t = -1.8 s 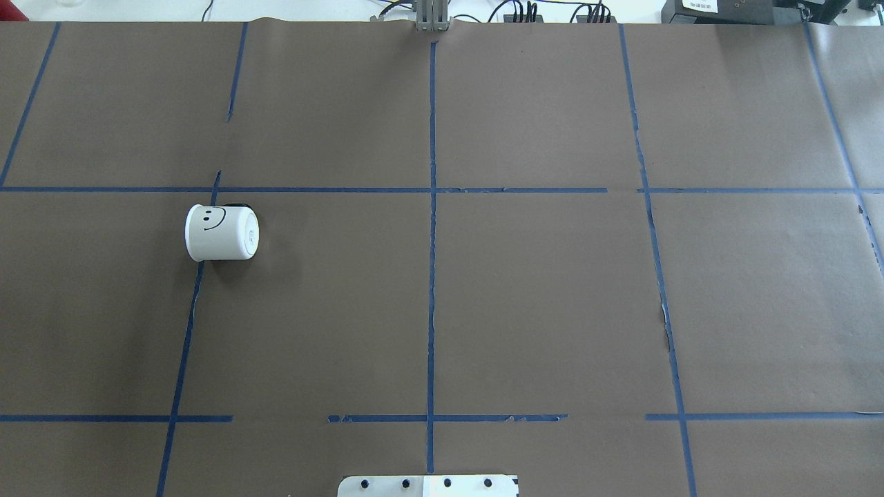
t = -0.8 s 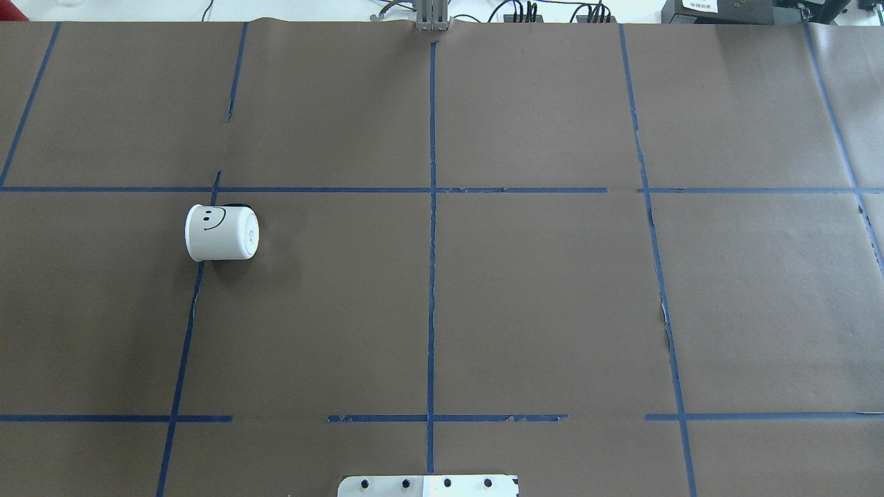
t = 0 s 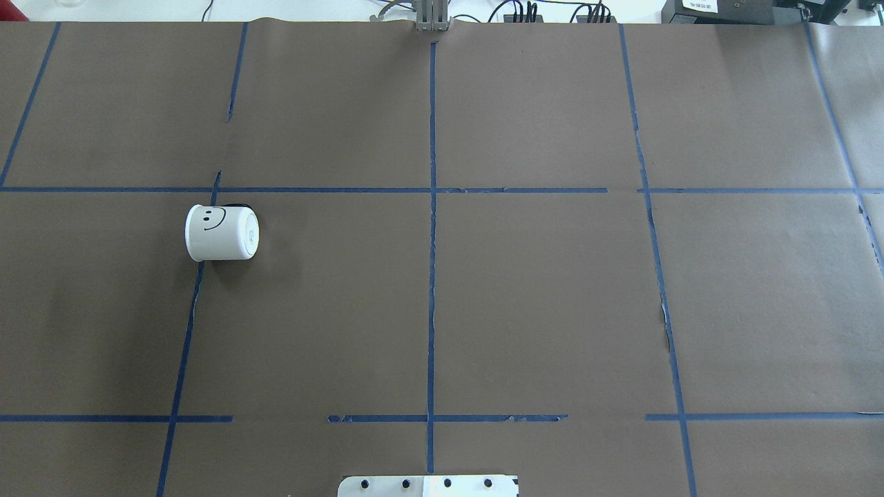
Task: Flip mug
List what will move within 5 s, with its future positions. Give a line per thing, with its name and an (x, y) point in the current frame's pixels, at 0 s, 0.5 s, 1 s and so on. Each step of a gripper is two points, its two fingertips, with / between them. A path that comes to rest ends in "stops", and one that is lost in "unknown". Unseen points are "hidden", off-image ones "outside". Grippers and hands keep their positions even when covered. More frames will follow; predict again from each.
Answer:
white smiley mug: (221, 232) (221, 232) (221, 232) (221, 232) (221, 232) (221, 232) (221, 232) (221, 232) (232, 217) (250, 194) (303, 174)
black two-finger gripper: outside outside (21, 144)/(1, 178) (75, 155)/(60, 190) (129, 166)/(120, 201) (176, 176)/(171, 211) (194, 179)/(188, 215) (217, 191)/(210, 220) (237, 187)/(231, 205) (254, 168)/(250, 180) (316, 150)/(310, 158)

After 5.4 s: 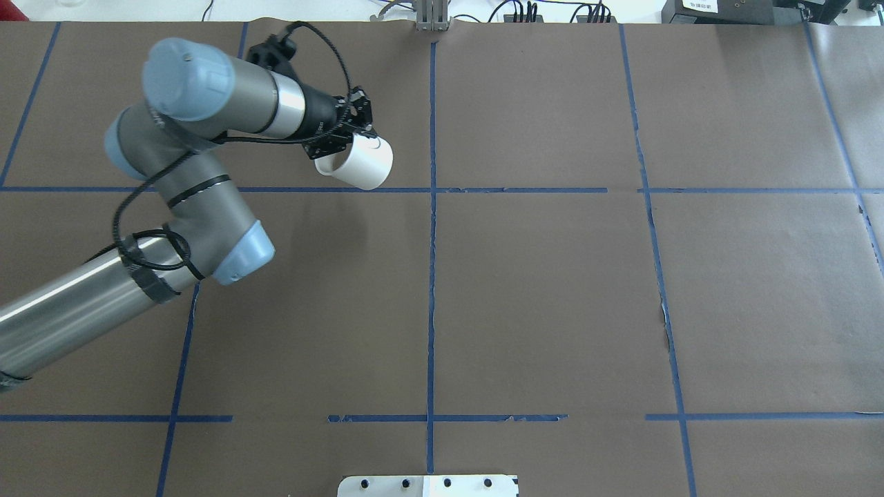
white smiley mug: (355, 160) (392, 197) (421, 225) (429, 231) stops
black two-finger gripper: (377, 137)/(369, 144) (413, 179)/(405, 185) (442, 211)/(433, 217) (449, 217)/(441, 222) (455, 219)/(442, 228) (460, 213)/(436, 228) (390, 177)/(369, 196) (277, 126)/(266, 145) outside outside outside

